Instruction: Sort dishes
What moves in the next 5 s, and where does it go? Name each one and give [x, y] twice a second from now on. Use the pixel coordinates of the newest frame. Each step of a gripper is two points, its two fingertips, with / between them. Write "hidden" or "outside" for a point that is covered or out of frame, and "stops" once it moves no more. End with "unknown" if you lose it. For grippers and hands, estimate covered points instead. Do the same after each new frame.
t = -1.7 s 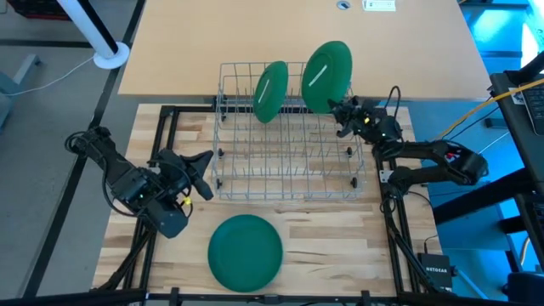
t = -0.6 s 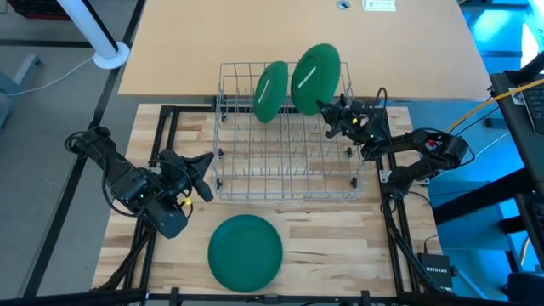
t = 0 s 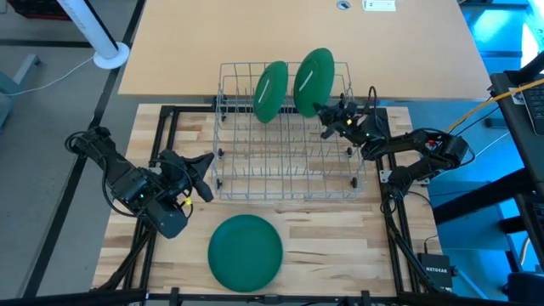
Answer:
green plate: [314, 82] [314, 86] [313, 90] [311, 93] [310, 92] [316, 92] stops
robot's left gripper: [214, 154]/[214, 154] [214, 154]/[214, 154] [214, 154]/[214, 154] [214, 154]/[214, 154] [214, 154]/[214, 154] [214, 154]/[214, 154] [214, 154]/[214, 154] [225, 150]/[225, 150] [237, 145]/[237, 145] [242, 150]/[242, 150] [243, 161]/[243, 161]
robot's right gripper: [314, 102]/[314, 102] [309, 108]/[310, 108] [309, 110]/[310, 109] [307, 113]/[310, 110] [307, 117]/[309, 113] [309, 121]/[312, 117] [309, 122]/[312, 118] [311, 119]/[315, 115] [317, 123]/[321, 119] [326, 128]/[329, 123] [336, 133]/[339, 127]

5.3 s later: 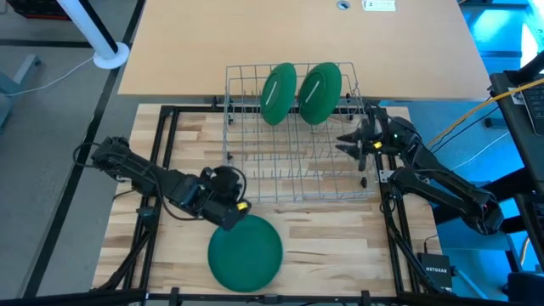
robot's left gripper: [242, 185]/[242, 185] [252, 232]/[252, 232] [221, 261]/[226, 262] [203, 245]/[207, 246] [205, 245]/[211, 247] [204, 246]/[213, 248] [206, 248]/[214, 250] [207, 248]/[212, 250] [210, 251]/[215, 252] [205, 256]/[210, 257] [209, 255]/[209, 255]
robot's right gripper: [336, 145]/[337, 138] [342, 163]/[340, 155] stops

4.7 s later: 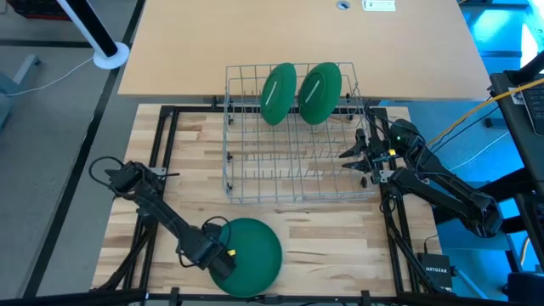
green plate: [245, 258] [244, 260] [245, 262] [251, 259] [267, 248] [283, 236] [303, 219] [321, 201] [320, 197] [317, 198] [315, 199]
robot's left gripper: [207, 255]/[211, 256] [206, 257]/[206, 257] [207, 254]/[207, 254] [215, 245]/[215, 245] [230, 238]/[230, 238] [245, 219]/[245, 219] [260, 200]/[260, 200] [274, 186]/[274, 186] [273, 187]/[273, 187] [272, 189]/[272, 189] [267, 189]/[267, 189]
robot's right gripper: [342, 165]/[339, 157] [342, 165]/[339, 157] [342, 165]/[339, 157] [341, 163]/[339, 154] [347, 160]/[344, 151] [375, 171]/[371, 159] [379, 180]/[378, 171] [373, 172]/[375, 164] [366, 178]/[366, 170] [356, 186]/[357, 178] [356, 191]/[356, 185]

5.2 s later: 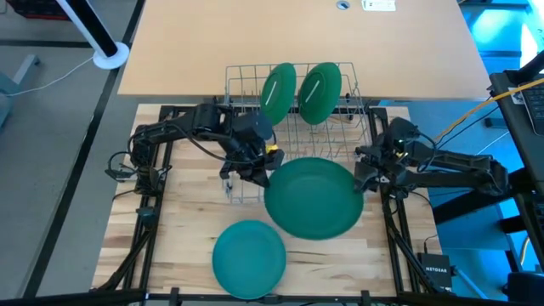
green plate: [314, 198] [317, 194] [320, 190] [320, 173] [314, 136] [348, 91] [368, 80] [361, 99] [351, 116] [342, 133] [344, 132]
robot's left gripper: [267, 186]/[267, 186] [268, 186]/[268, 186] [271, 177]/[273, 176] [260, 164]/[263, 162] [246, 160]/[249, 160] [242, 140]/[245, 143] [240, 155]/[243, 157] [236, 168]/[239, 170] [241, 167]/[244, 169] stops
robot's right gripper: [356, 198]/[356, 192] [352, 202]/[352, 201] [353, 201]/[353, 200] [364, 206]/[364, 206] [344, 172]/[344, 171] [368, 121]/[368, 120] [376, 98]/[376, 97] [382, 117]/[382, 116] [365, 136]/[364, 135] [355, 148]/[355, 147] [354, 146]/[354, 145]

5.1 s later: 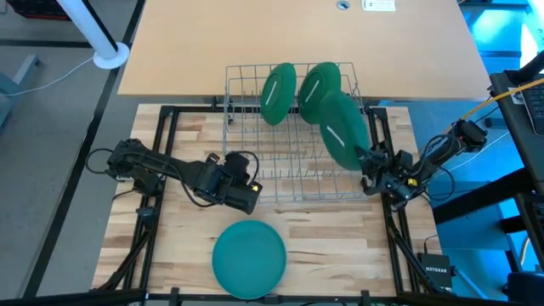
green plate: [345, 131] [340, 141] [337, 143] [337, 144] [335, 145] [335, 147] [334, 149] [333, 150] [332, 146] stops
robot's left gripper: [243, 167]/[246, 169] [289, 147]/[292, 149] [304, 118]/[304, 118] [312, 124]/[312, 124] [312, 119]/[312, 119] [314, 125]/[314, 125] [316, 131]/[316, 131] [314, 132]/[315, 132] [314, 122]/[314, 122] [315, 117]/[315, 117] [318, 116]/[318, 116]
robot's right gripper: [355, 147]/[355, 146] [346, 157]/[346, 156] [345, 158]/[345, 157] [345, 158]/[345, 158] [345, 159]/[345, 158] [344, 159]/[344, 159] [339, 164]/[340, 163] [338, 166]/[338, 166] [337, 157]/[338, 157] [338, 155]/[338, 154] [334, 158]/[335, 157]

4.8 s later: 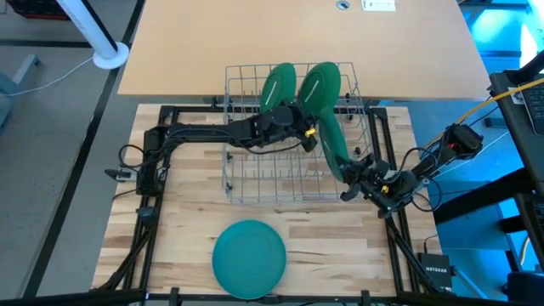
green plate: [333, 144] [332, 145] [331, 146] [330, 147] [329, 147] [328, 148] [328, 148] [327, 149] [326, 148] [324, 144] [321, 144]
robot's right gripper: [335, 157]/[336, 156] [334, 158]/[334, 158] [333, 156]/[333, 156] [328, 160]/[329, 160] [328, 161]/[328, 160] [328, 160]/[328, 160] [328, 160]/[328, 160] [328, 160]/[328, 160] [328, 158]/[329, 158] [326, 159]/[326, 159] [318, 161]/[318, 161]

